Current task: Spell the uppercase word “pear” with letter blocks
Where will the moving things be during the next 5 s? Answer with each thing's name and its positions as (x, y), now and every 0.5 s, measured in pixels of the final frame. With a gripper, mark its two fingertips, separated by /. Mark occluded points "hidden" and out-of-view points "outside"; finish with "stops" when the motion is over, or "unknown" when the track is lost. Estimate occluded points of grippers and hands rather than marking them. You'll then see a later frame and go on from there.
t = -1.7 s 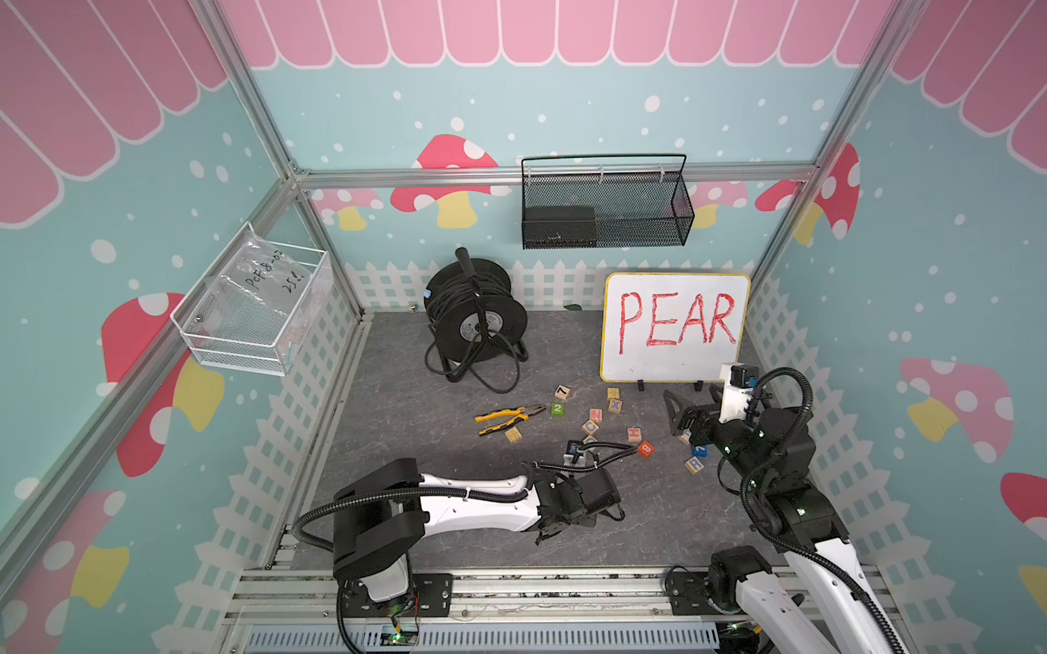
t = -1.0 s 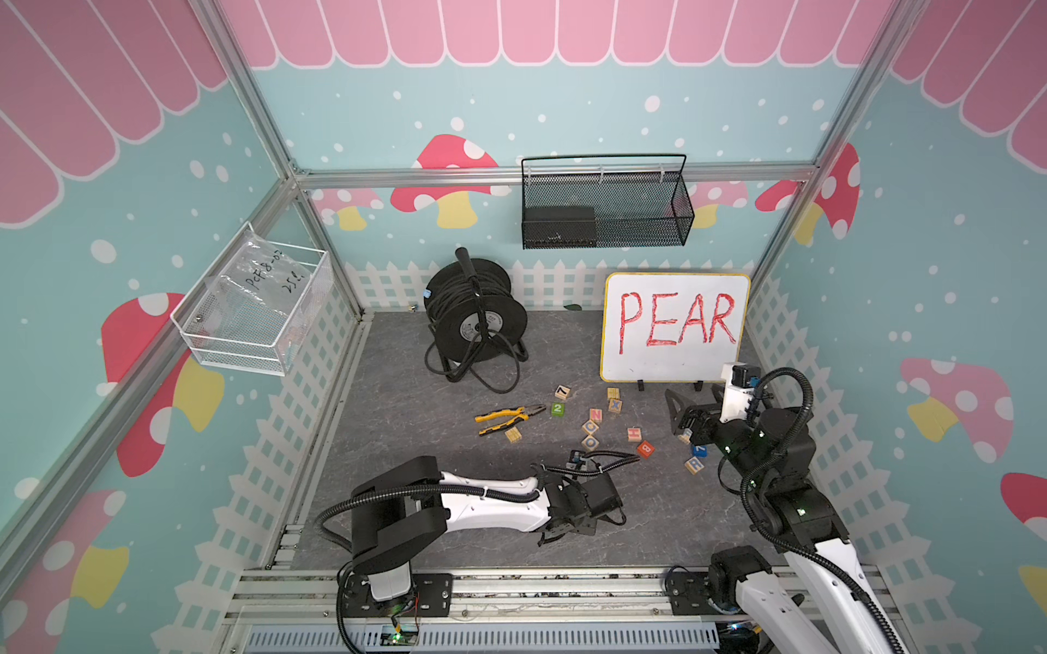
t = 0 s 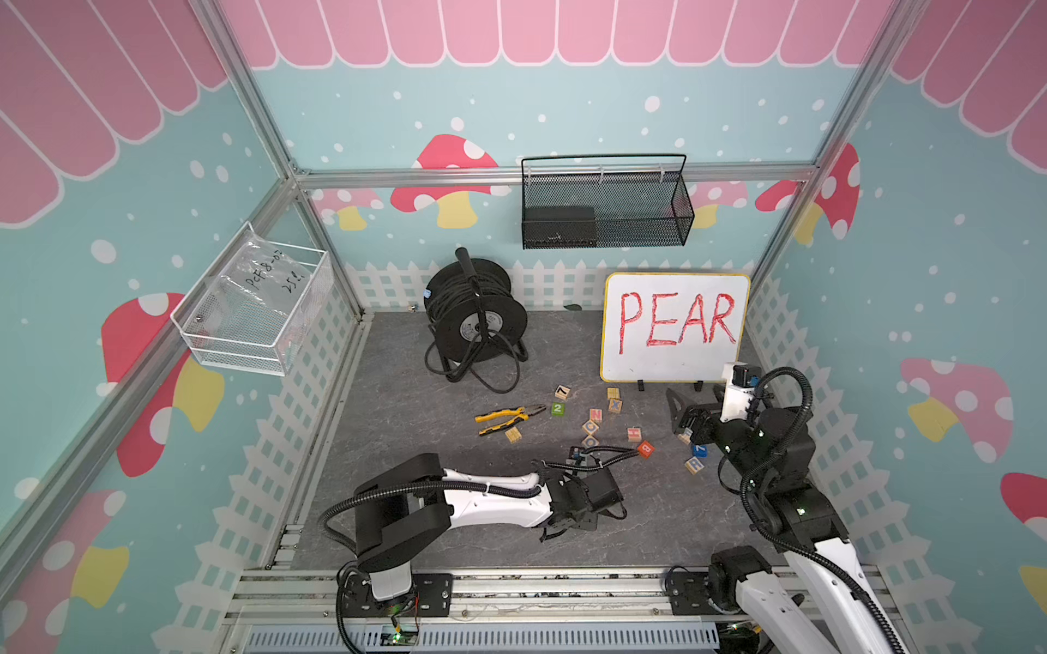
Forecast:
robot's left gripper: (572, 508)/(584, 510) (567, 510)/(583, 512) (566, 511)/(587, 515) (567, 498)/(595, 505) (627, 456)/(655, 475) (680, 454)/(703, 476) (697, 460)/(716, 478) (694, 462)/(710, 477) stops
robot's right gripper: (669, 390)/(712, 387) (669, 390)/(712, 387) (669, 390)/(712, 387) (673, 388)/(718, 387) (707, 382)/(759, 392) (767, 373)/(829, 396) (793, 379)/(861, 406) (791, 377)/(859, 403) stops

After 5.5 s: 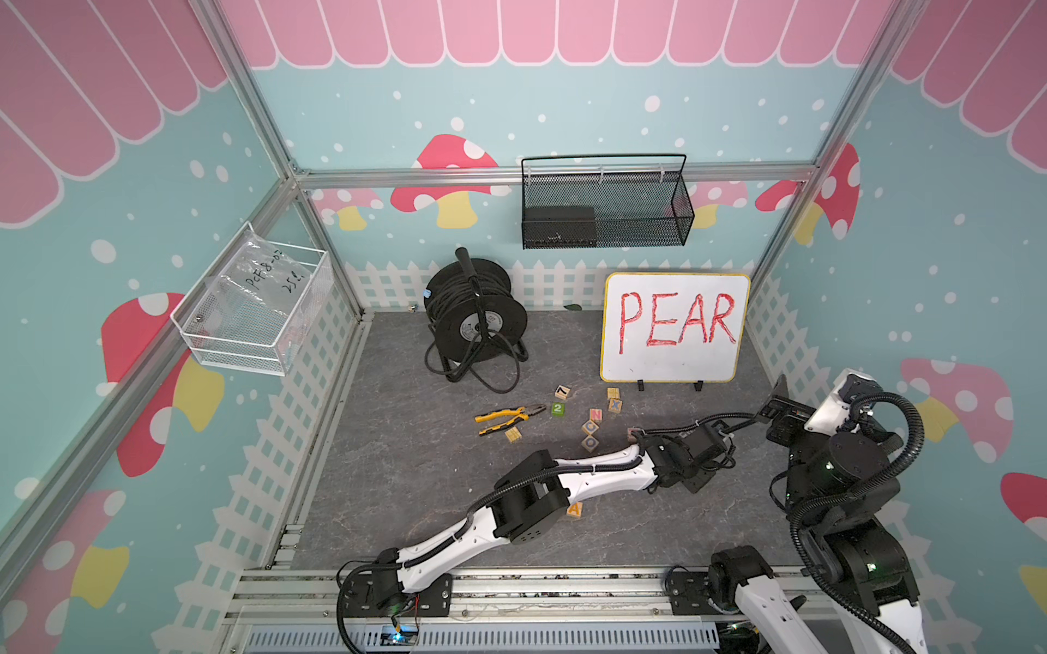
robot's left gripper: (693, 459)/(705, 470) (690, 459)/(703, 472) (688, 460)/(699, 473) (691, 461)/(699, 469) (689, 458)/(695, 464) (673, 449)/(679, 455) (632, 456)/(637, 461) (619, 461)/(623, 465) (630, 478)/(634, 484) (633, 485)/(643, 498) (621, 469)/(636, 483)
robot's right gripper: (782, 378)/(850, 401) (781, 377)/(848, 399) (781, 375)/(848, 398) (779, 375)/(846, 398) (777, 376)/(844, 399) (757, 374)/(819, 391) (734, 378)/(790, 393) stops

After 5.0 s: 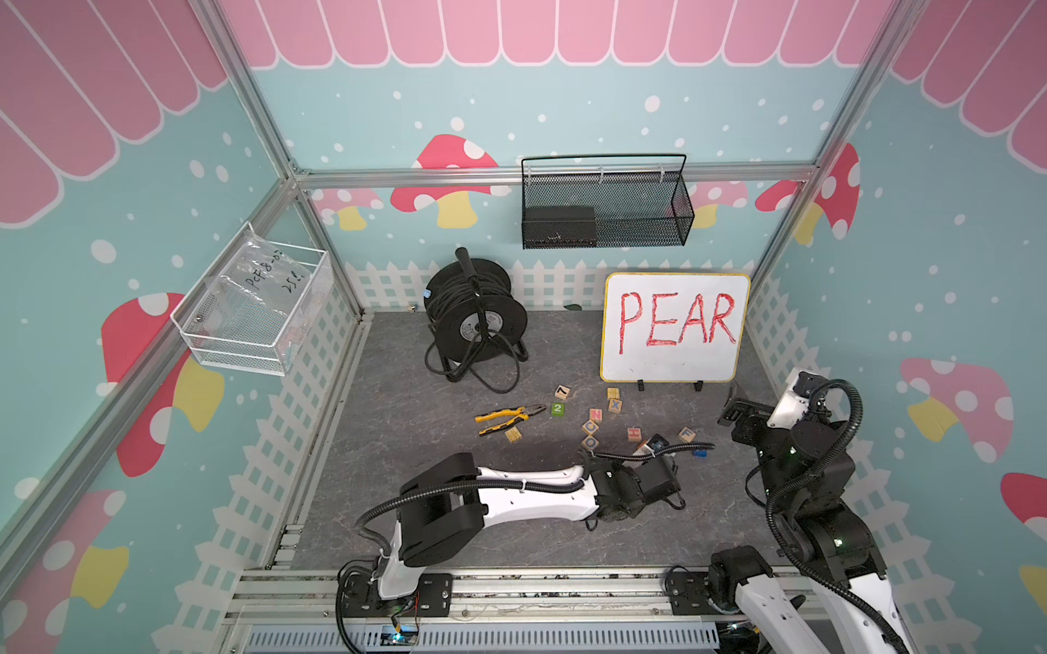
robot's left gripper: (621, 469)/(636, 483) (610, 487)/(630, 496) (611, 491)/(633, 498) (612, 487)/(627, 491) (605, 486)/(611, 488) (603, 476)/(607, 479) (599, 476)/(606, 483) (609, 477)/(618, 486) (585, 472)/(603, 478) stops
robot's right gripper: (734, 383)/(790, 397) (733, 384)/(789, 398) (733, 391)/(789, 404) (733, 392)/(790, 406) (734, 392)/(790, 406) (733, 392)/(789, 406) (733, 392)/(789, 406) (733, 392)/(789, 406) (732, 390)/(788, 404) (713, 384)/(766, 393) (712, 383)/(765, 391)

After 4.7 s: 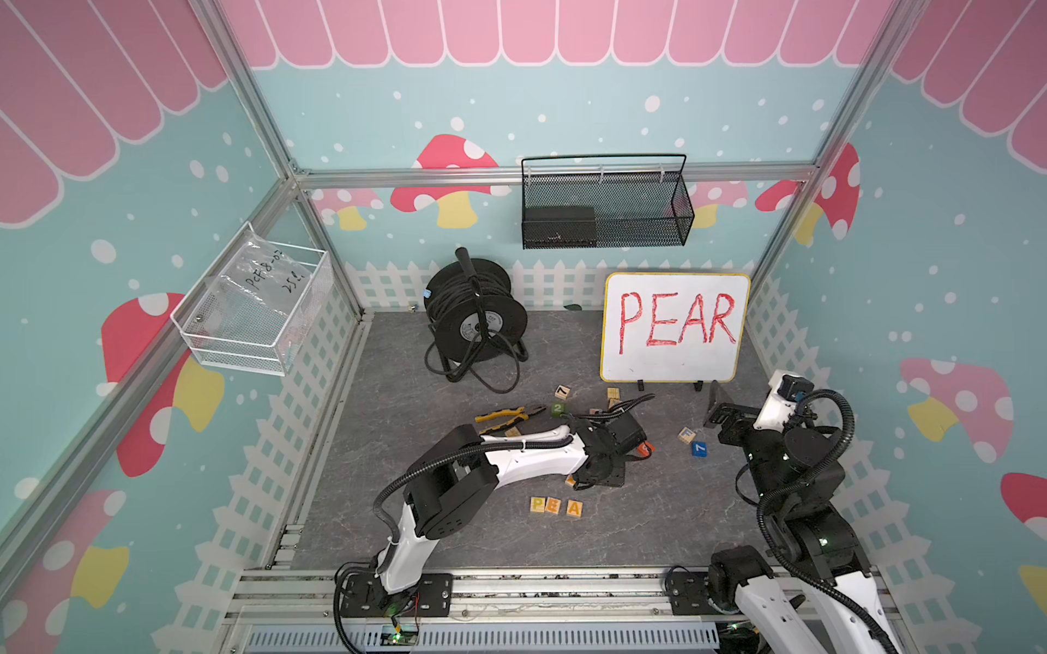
robot's left gripper: (596, 475)/(615, 476) (592, 472)/(610, 475) (597, 465)/(617, 468) (594, 464)/(607, 466) (598, 468)/(609, 471) (588, 504)/(599, 506) (584, 518)/(595, 520) (583, 516)/(594, 518) (579, 517)/(596, 520) (579, 508)/(602, 513) (554, 484)/(584, 490)
robot's right gripper: (714, 383)/(767, 392) (712, 383)/(764, 391) (712, 383)/(764, 391) (712, 383)/(764, 391) (711, 383)/(763, 391) (710, 384)/(761, 391) (709, 385)/(761, 392) (710, 385)/(761, 392) (710, 385)/(761, 392) (711, 384)/(763, 393) (681, 389)/(727, 391)

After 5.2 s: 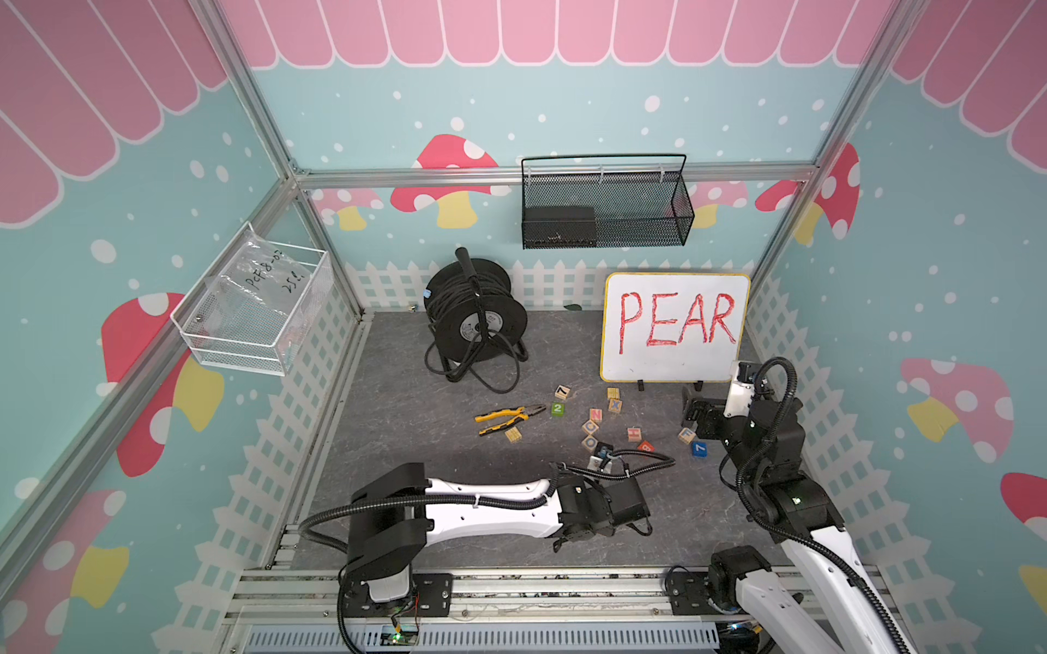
robot's left gripper: (579, 495)/(608, 506) (614, 512)/(644, 527) (599, 511)/(629, 522) (594, 507)/(624, 518) (553, 431)/(597, 445) (430, 384)/(474, 377) (379, 399)/(420, 383) (385, 403)/(424, 391) (397, 391)/(436, 384) stops
robot's right gripper: (685, 388)/(733, 391) (702, 390)/(753, 399) (704, 390)/(755, 400) (704, 390)/(755, 400) (700, 387)/(750, 397) (699, 384)/(747, 397) (692, 392)/(737, 405) (694, 396)/(740, 407) (689, 396)/(735, 403) stops

